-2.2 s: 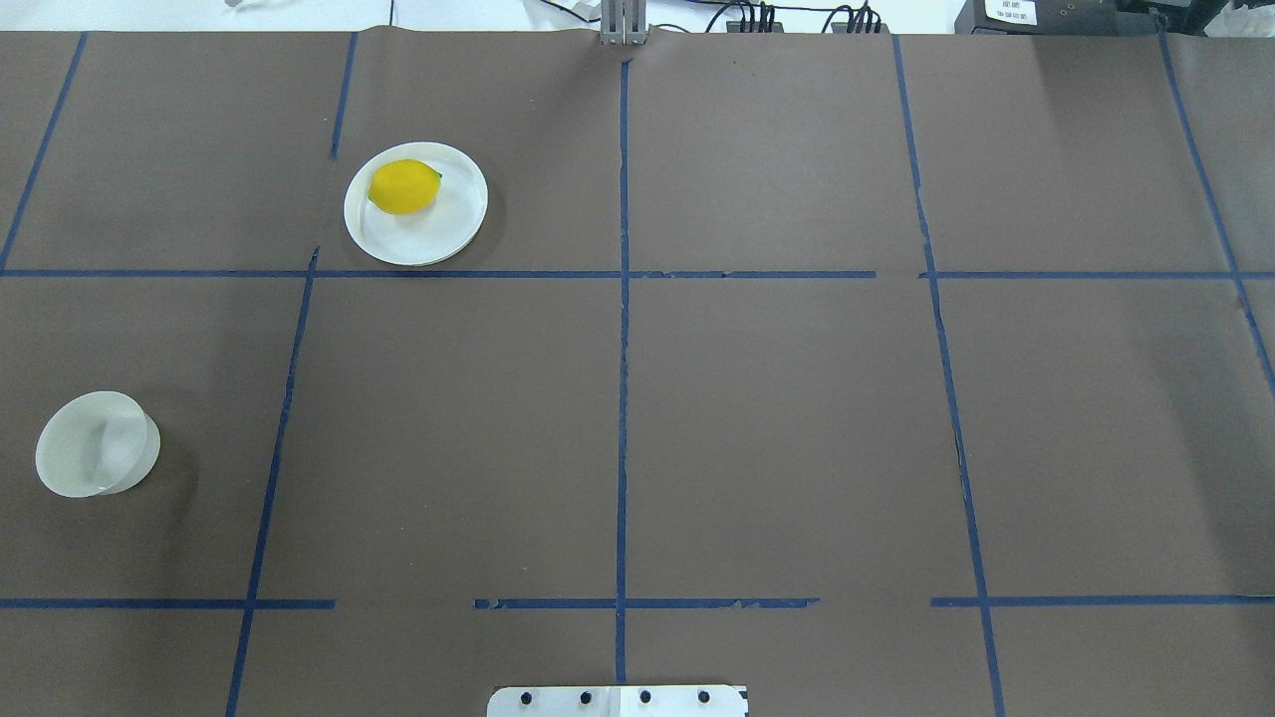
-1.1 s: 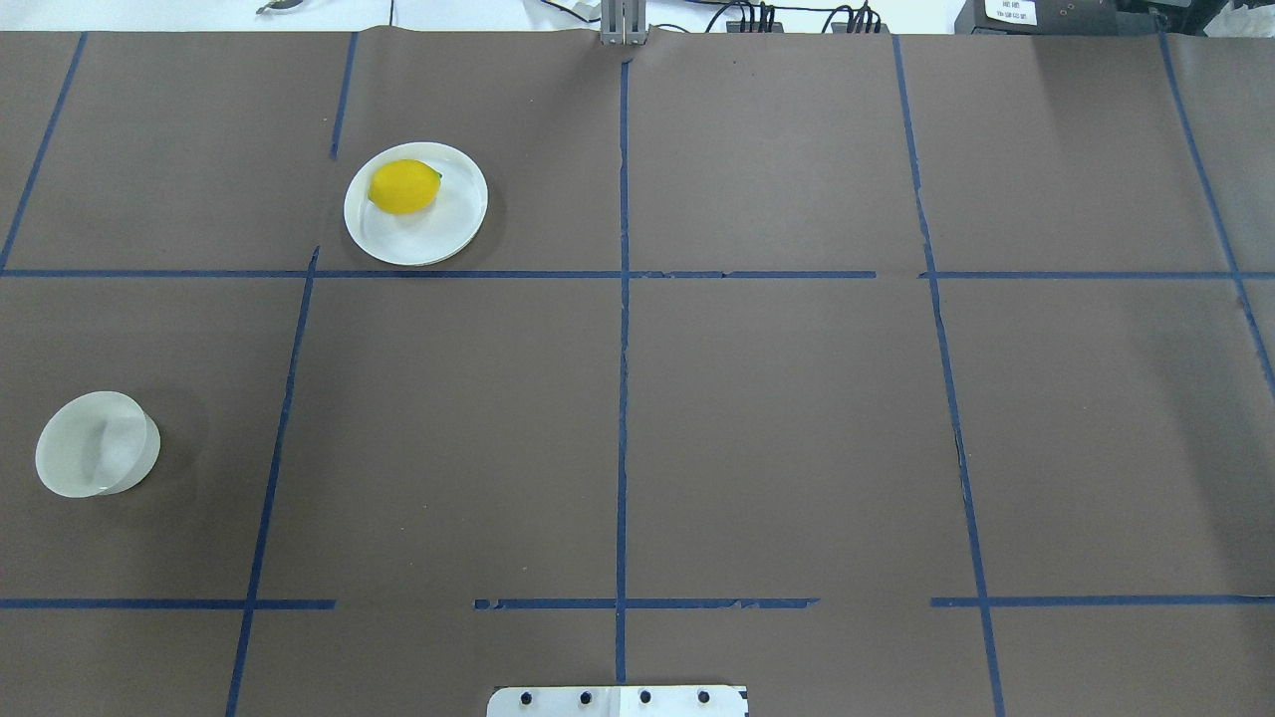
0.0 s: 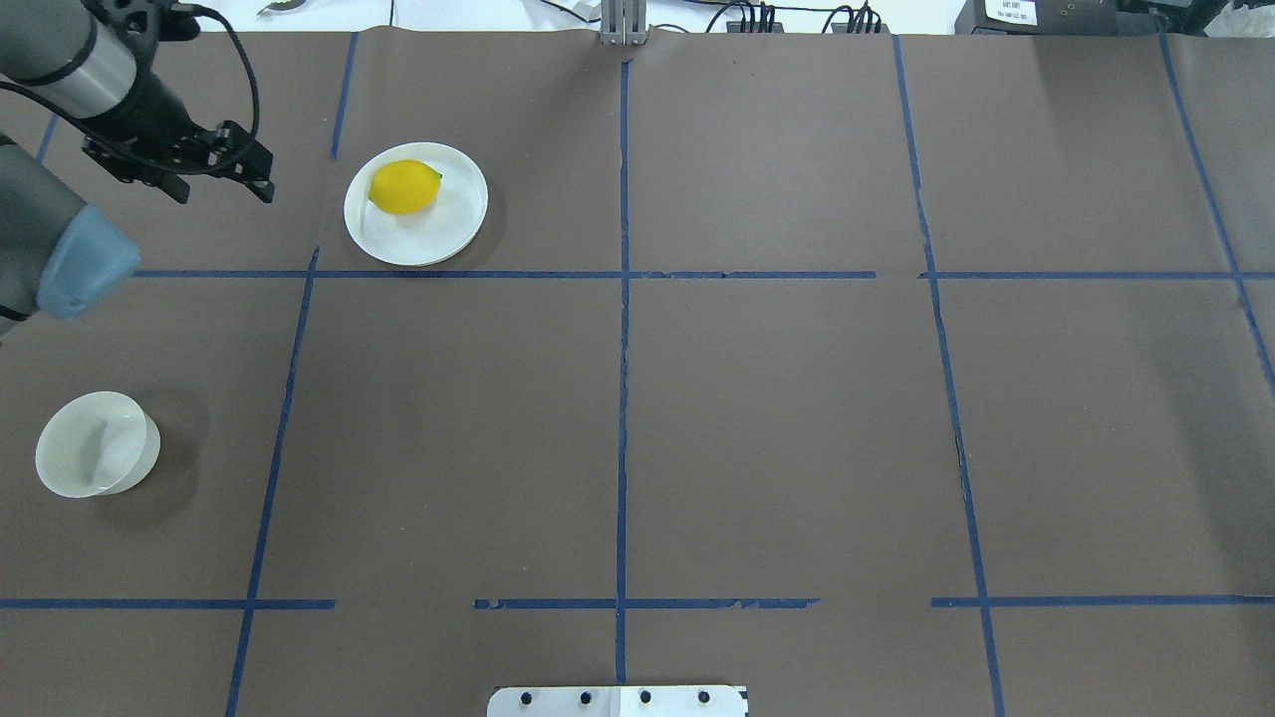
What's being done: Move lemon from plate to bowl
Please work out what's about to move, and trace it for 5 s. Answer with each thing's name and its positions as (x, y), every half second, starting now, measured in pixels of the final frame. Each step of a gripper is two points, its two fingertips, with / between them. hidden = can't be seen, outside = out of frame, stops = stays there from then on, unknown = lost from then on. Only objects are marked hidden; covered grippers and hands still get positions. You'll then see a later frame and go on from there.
yellow lemon: (404, 187) (404, 187) (404, 187) (404, 187) (400, 188) (395, 189) (392, 190) (392, 191) (392, 188) (380, 170) (285, 206)
black robot gripper: (179, 197)/(267, 197) (307, 205)/(387, 203) (359, 181)/(434, 181) (358, 177)/(434, 179) (357, 179)/(432, 182) (356, 180)/(430, 184) (355, 183)/(429, 187) (357, 188)/(431, 192) (358, 186)/(432, 191) (343, 166)/(418, 172) (245, 201)/(325, 208)

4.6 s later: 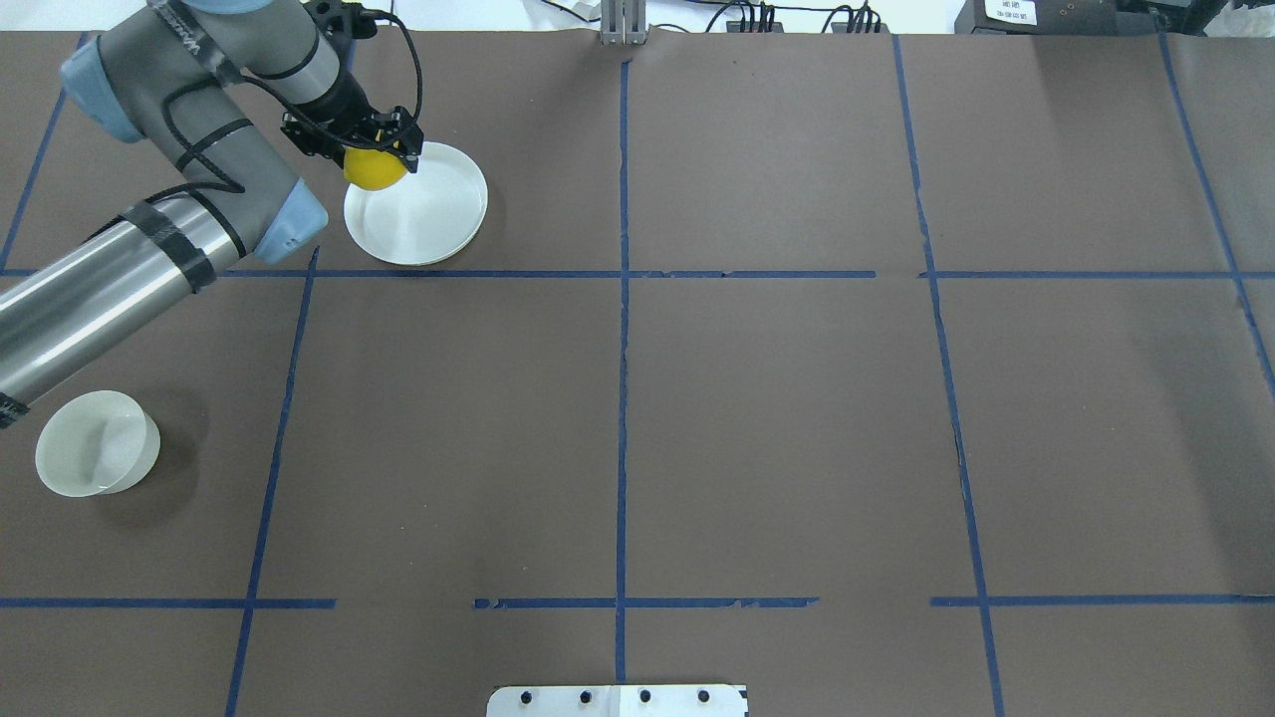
yellow lemon: (375, 163) (266, 215) (132, 291) (47, 383) (46, 429) (64, 439) (81, 438) (94, 436) stops
black robot gripper: (337, 159)/(412, 165) (226, 210)/(308, 217) (88, 288)/(177, 296) (5, 381)/(93, 388) (2, 425)/(92, 431) (12, 434)/(103, 440) (6, 416)/(92, 424) (0, 367)/(58, 376) (0, 297)/(8, 305) outside outside

